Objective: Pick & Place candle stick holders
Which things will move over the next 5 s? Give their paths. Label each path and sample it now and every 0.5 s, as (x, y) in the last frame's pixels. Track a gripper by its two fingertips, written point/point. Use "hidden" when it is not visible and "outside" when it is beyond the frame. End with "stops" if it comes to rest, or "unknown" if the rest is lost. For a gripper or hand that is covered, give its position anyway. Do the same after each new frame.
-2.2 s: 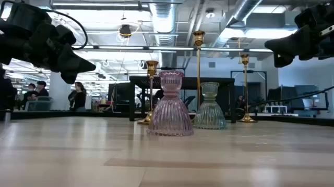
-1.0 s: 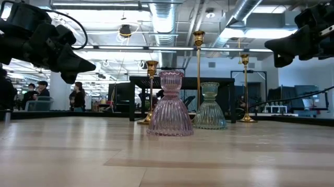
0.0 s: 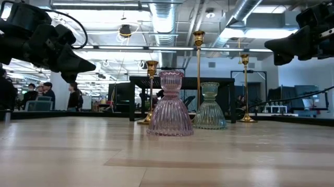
robot's left gripper: (95, 70)/(95, 69) (95, 69)/(95, 69) (95, 68)/(95, 68) (95, 67)/(95, 67) (96, 66)/(96, 66) (97, 62)/(97, 62) stops
robot's right gripper: (266, 46)/(266, 46) (266, 46)/(266, 46) (266, 46)/(266, 46) (266, 46)/(266, 46) (265, 45)/(265, 45) (258, 56)/(258, 56) (257, 72)/(257, 72) (254, 72)/(255, 73) (247, 68)/(254, 71) (242, 71)/(249, 73) (241, 76)/(247, 77)

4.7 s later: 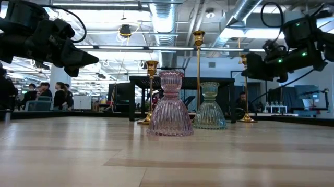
medium gold candlestick holder: (246, 88) (247, 88) (248, 81) (247, 61) (225, 39) (205, 47) (199, 53) stops
robot's right gripper: (242, 74)/(248, 76) (240, 76)/(243, 77) (243, 75)/(243, 75) (241, 48)/(241, 48) (216, 28)/(216, 28) (198, 37)/(198, 37) (197, 44)/(197, 44) (197, 45)/(197, 45) (195, 45)/(198, 46) (205, 33)/(210, 37) (240, 27)/(241, 28)

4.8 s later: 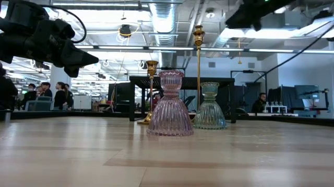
robot's left gripper: (98, 62)/(98, 62) (100, 47)/(100, 47) (106, 69)/(106, 69) (130, 55)/(130, 55) (133, 81)/(133, 81) (137, 87)/(137, 87) (146, 90)/(147, 90) (150, 88)/(153, 86) (153, 85)/(155, 84) (154, 84)/(155, 83) (154, 83)/(155, 83)
robot's right gripper: (227, 25)/(229, 28) (248, 33)/(248, 33) (248, 37)/(248, 37) (247, 36)/(247, 36) (247, 39)/(247, 39) stops

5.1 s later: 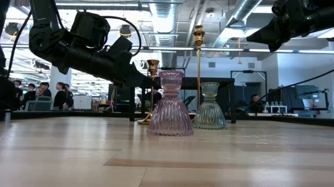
short gold candlestick holder: (152, 92) (141, 68) (130, 43) (157, 29) (176, 49) (181, 56) (180, 58) (179, 60) (181, 60) stops
robot's left gripper: (154, 83)/(154, 83) (138, 72)/(138, 72) (131, 34)/(131, 33) (157, 23)/(157, 23) (178, 43)/(178, 42) (182, 50)/(182, 49) (180, 53)/(181, 53) (180, 54)/(180, 54) (183, 57)/(183, 57) (181, 59)/(183, 57) (179, 59)/(184, 55)

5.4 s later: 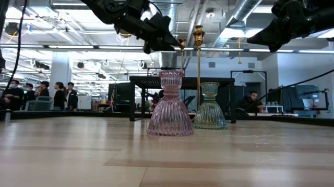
tall gold candlestick holder: (199, 77) (199, 77) (199, 77) (199, 77) (199, 77) (199, 77) (199, 77) (199, 77) (199, 76) (192, 75) (173, 53)
robot's left gripper: (174, 49)/(178, 45) (159, 34)/(163, 29) (149, 27)/(149, 27) (149, 36)/(149, 36) (165, 52)/(164, 51) (176, 59)/(175, 56) (190, 60)/(191, 56) (200, 59)/(202, 54) (202, 58)/(204, 54) (202, 56)/(202, 56) (169, 36)/(169, 36)

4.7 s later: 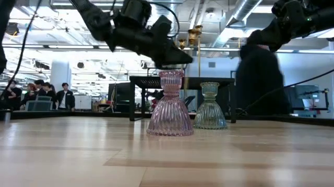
tall gold candlestick holder: (187, 74) (163, 40) (151, 26) (158, 42) (162, 53) stops
robot's left gripper: (192, 57)/(192, 57) (157, 17)/(157, 16) (147, 16)/(147, 16) (161, 34)/(161, 34) (164, 41)/(164, 41) (166, 47)/(166, 47) (166, 47)/(167, 47) (164, 48)/(167, 46) (155, 41)/(158, 38) (141, 39)/(141, 39) (125, 47)/(125, 47)

